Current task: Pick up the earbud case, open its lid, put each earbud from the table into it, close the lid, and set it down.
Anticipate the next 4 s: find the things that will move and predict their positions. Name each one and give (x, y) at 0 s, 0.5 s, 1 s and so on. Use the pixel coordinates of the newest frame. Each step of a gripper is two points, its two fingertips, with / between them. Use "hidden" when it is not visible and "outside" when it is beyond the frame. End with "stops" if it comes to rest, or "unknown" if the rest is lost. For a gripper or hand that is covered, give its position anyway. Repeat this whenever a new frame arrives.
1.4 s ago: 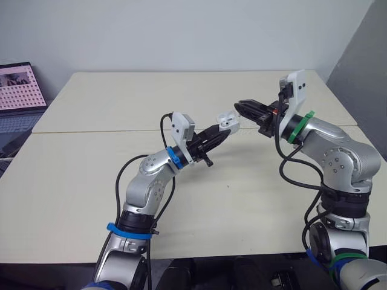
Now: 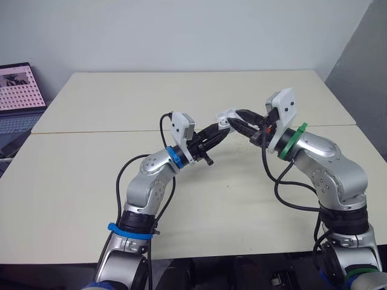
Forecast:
white earbud case: (228, 120) (229, 133) (230, 145) (232, 158) (235, 156) (238, 154) (236, 154) (214, 162) (201, 169)
white earbud: (227, 121) (230, 134) (233, 146) (235, 159) (240, 157) (244, 154) hidden hidden hidden
left gripper: (230, 129)/(223, 123) (231, 140)/(224, 134) (231, 152)/(225, 144) (232, 164)/(226, 155) (235, 163)/(228, 154) (237, 162)/(231, 153) (236, 161)/(229, 152) (216, 165)/(211, 161) (205, 171)/(201, 167)
right gripper: (227, 118)/(235, 111) (230, 131)/(236, 125) (233, 143)/(237, 139) (236, 156)/(238, 153) (239, 154)/(237, 148) (241, 151)/(237, 143) (233, 148)/(233, 144) (238, 157)/(247, 139) (241, 175)/(251, 148)

